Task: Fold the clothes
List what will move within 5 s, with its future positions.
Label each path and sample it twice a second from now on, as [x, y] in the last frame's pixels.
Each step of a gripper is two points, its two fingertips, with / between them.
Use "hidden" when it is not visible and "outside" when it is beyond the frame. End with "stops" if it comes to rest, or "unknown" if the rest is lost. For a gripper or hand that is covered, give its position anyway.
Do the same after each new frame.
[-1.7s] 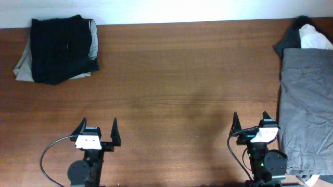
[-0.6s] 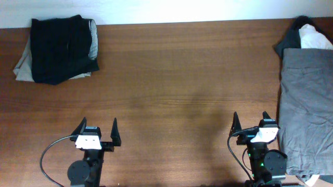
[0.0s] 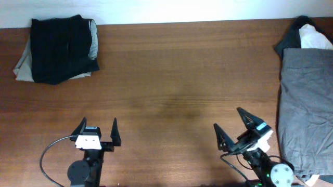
grey shorts: [309, 111] [309, 111] [309, 111] [309, 111] [309, 111] [309, 111] [309, 110] [282, 103] [211, 103] [176, 104] [176, 104]
robot's right gripper: [216, 124]/[238, 108] [266, 56]/[302, 57] [268, 61]/[294, 59] [278, 57]/[303, 57] [280, 63]/[302, 63] [288, 66]/[298, 66] [297, 58]/[297, 58] [273, 37]/[273, 37] [134, 78]/[136, 77] [167, 52]/[191, 46] [225, 77]/[248, 83]

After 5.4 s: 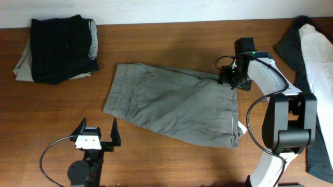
grey shorts: [176, 104] [176, 104] [176, 103] [179, 99] [180, 99] [180, 99] [180, 99] [180, 99] [180, 99] [181, 100] [185, 102]
robot's left gripper: [86, 119]/[114, 119] [86, 119]/[114, 119] [86, 119]/[114, 119] [86, 119]/[114, 119] [86, 119]/[114, 119] [95, 111]/[125, 121] [124, 80]/[141, 86] [127, 79]/[127, 79] [123, 94]/[123, 94] [117, 97]/[117, 97] [123, 86]/[123, 86]
robot's right gripper: [221, 82]/[237, 86] [221, 84]/[235, 88] [231, 82]/[231, 82] [235, 70]/[246, 73] [230, 80]/[242, 83] [206, 86]/[228, 94] [199, 90]/[207, 92] [216, 92]/[218, 93] [227, 112]/[227, 112] [234, 123]/[234, 123] [241, 112]/[249, 117]

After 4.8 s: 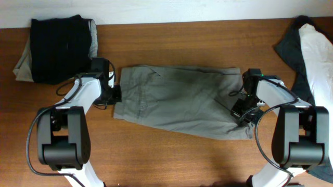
grey shorts: [184, 101] [186, 102] [186, 102] [186, 102] [188, 103] [195, 103] [181, 100] [174, 98] [184, 102] stops
robot's left gripper: [114, 101]/[114, 101] [135, 98]/[135, 98] [124, 103]/[124, 103] [104, 96]/[116, 92] [111, 95]/[130, 91] [131, 98]/[135, 97] [102, 98]/[102, 98] [145, 77]/[145, 77] [185, 86]/[185, 86] [198, 82]/[198, 82] [198, 86]/[206, 89]
robot's right gripper: [241, 125]/[241, 125] [233, 113]/[233, 113] [236, 122]/[236, 122] [246, 101]/[254, 104] [225, 95]/[249, 103] [225, 94]/[249, 103] [221, 96]/[243, 104] [214, 107]/[220, 108] [213, 106]/[219, 108] [212, 106]/[218, 108] [222, 98]/[233, 102]

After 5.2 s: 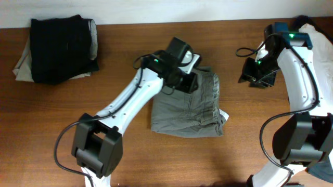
grey shorts: [186, 102] [186, 102] [186, 102] [187, 102] [190, 104] [195, 107] [198, 107] [178, 89] [119, 50] [84, 36] [73, 40]
robot's left gripper: [192, 85]/[199, 88] [176, 102]/[176, 102] [173, 103]/[173, 103] [156, 96]/[156, 96] [156, 95]/[156, 95] [153, 102]/[174, 103] [164, 107]/[179, 102] [162, 91]/[162, 91] [95, 43]/[95, 43] [64, 23]/[64, 23] [41, 35]/[41, 35]
robot's right gripper: [238, 82]/[248, 86] [201, 77]/[201, 77] [233, 86]/[233, 86] [208, 109]/[208, 109] [224, 131]/[224, 131] [216, 101]/[241, 106] [217, 101]/[241, 106] [217, 101]/[242, 106] [217, 102]/[242, 106] [218, 104]/[243, 108] [218, 107]/[244, 112]

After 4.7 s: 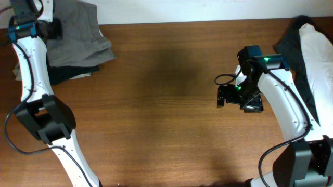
grey shorts: [77, 35] [69, 44] [68, 45] stops
robot's left gripper: [53, 26]/[54, 26] [24, 37]/[42, 36] [64, 48]/[64, 48] [74, 56]/[74, 56] [42, 22]/[42, 22] [45, 33]/[62, 29] [42, 47]/[74, 43] [64, 111]/[100, 116] [70, 115]/[103, 119] stops
robot's right gripper: [218, 106]/[243, 111] [219, 108]/[244, 113] [219, 108]/[244, 113] [218, 108]/[244, 112] [219, 109]/[244, 114] [220, 108]/[245, 114] [238, 112]/[268, 117] [235, 99]/[263, 104] [230, 95]/[257, 100] [230, 96]/[257, 100] [248, 108]/[275, 109]

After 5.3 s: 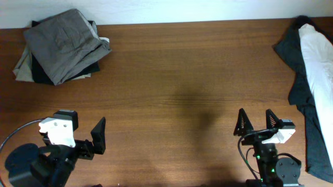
robot's left gripper: [70, 115]/[103, 119] [70, 115]/[103, 119] [70, 115]/[103, 119] [73, 115]/[106, 120] [90, 116]/[120, 126] [93, 119]/[118, 119] [88, 119]/[116, 119] stops

